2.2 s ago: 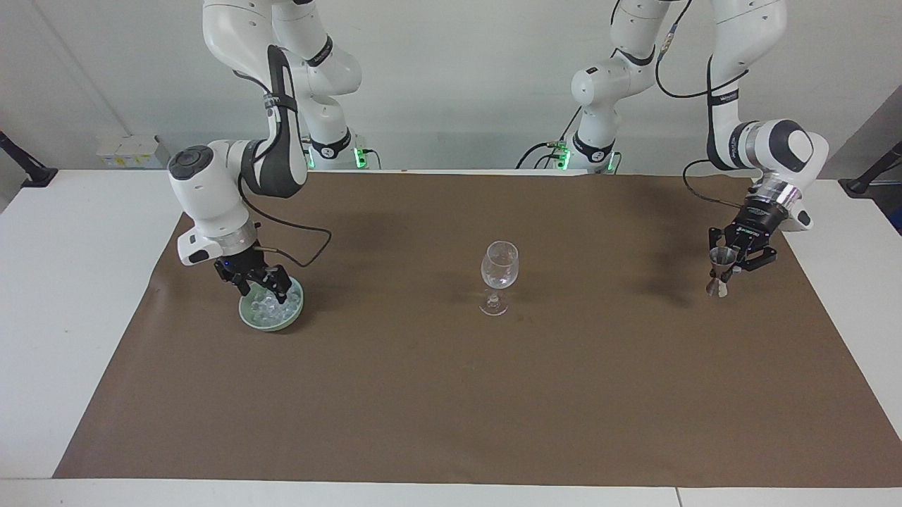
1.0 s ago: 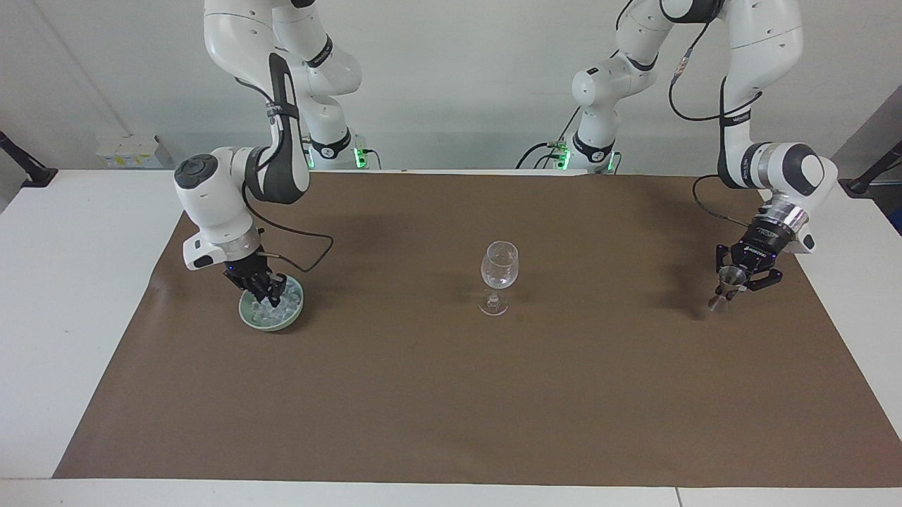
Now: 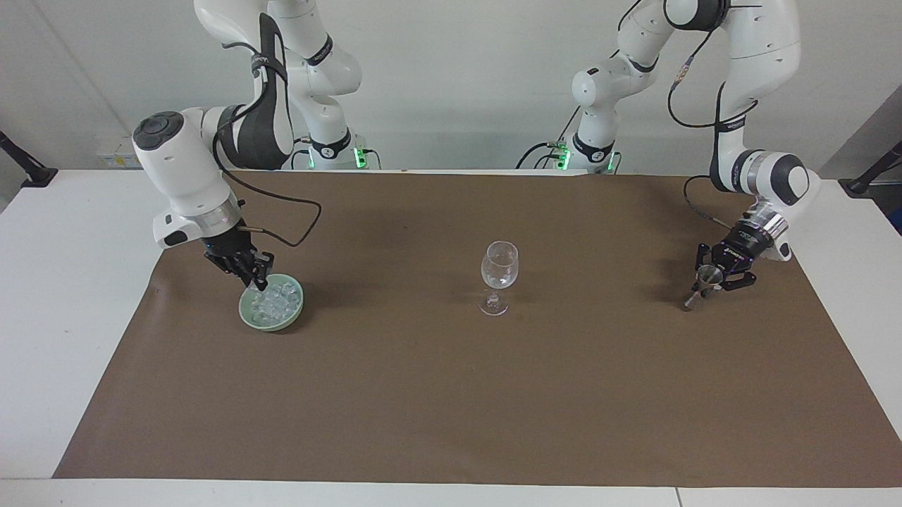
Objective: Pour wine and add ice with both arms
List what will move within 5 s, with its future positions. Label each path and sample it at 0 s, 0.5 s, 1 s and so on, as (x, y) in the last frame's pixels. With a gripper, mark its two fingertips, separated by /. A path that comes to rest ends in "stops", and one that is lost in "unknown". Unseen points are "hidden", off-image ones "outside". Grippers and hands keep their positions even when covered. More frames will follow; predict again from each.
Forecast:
metal jigger: (702, 286) (687, 286) (679, 286) stops
clear ice cube: (258, 286) (279, 259) (356, 246) (437, 242) (483, 244) (499, 248) (502, 250) (501, 260) (499, 273) stops
robot's left gripper: (705, 296)/(697, 290) (690, 295)/(682, 289) (679, 295)/(672, 289) (674, 294)/(667, 288) (671, 294)/(664, 288) (674, 295)/(666, 289) (675, 295)/(668, 289) (677, 295)/(670, 290) stops
robot's right gripper: (252, 285)/(262, 287) (273, 257)/(284, 259) (348, 242)/(360, 245) (444, 240)/(455, 242) (483, 240)/(495, 241) (497, 247)/(508, 248) (500, 250)/(511, 251) (499, 252)/(512, 253) (489, 249)/(521, 251) (439, 253)/(482, 260) (339, 243)/(385, 254)

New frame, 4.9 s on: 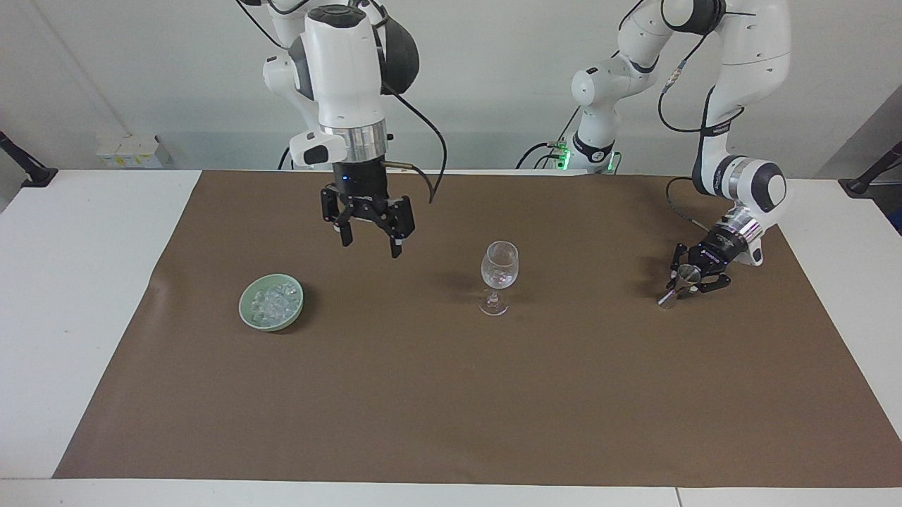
robot's left gripper: (681, 297)/(670, 288) (695, 300)/(666, 279) (697, 298)/(663, 273) (703, 295)/(669, 270) (708, 290)/(673, 265) (718, 283)/(680, 259) (733, 273)/(689, 250) (731, 268)/(689, 247) (721, 266)/(689, 246) (728, 257)/(715, 240) (713, 254)/(725, 238)
robot's right gripper: (351, 244)/(396, 255) (283, 234)/(329, 245) (231, 218)/(280, 229) (200, 198)/(250, 207) (194, 189)/(243, 198) (192, 180)/(241, 188) (196, 181)/(244, 190) stops

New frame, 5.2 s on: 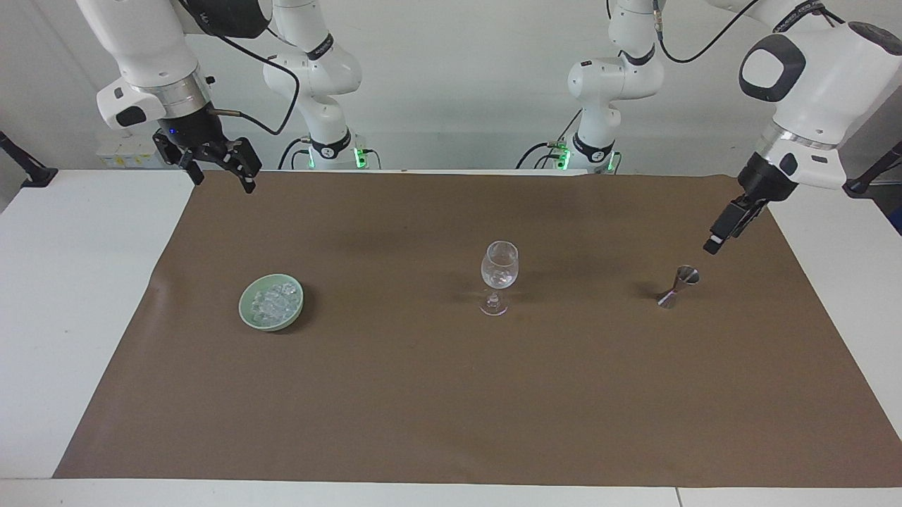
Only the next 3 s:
robot's left gripper: (712, 250)/(731, 235) (703, 231)/(741, 224) (701, 225)/(743, 224) (710, 221)/(754, 220) (708, 220)/(753, 219) (708, 212)/(753, 211) (705, 209)/(751, 209)

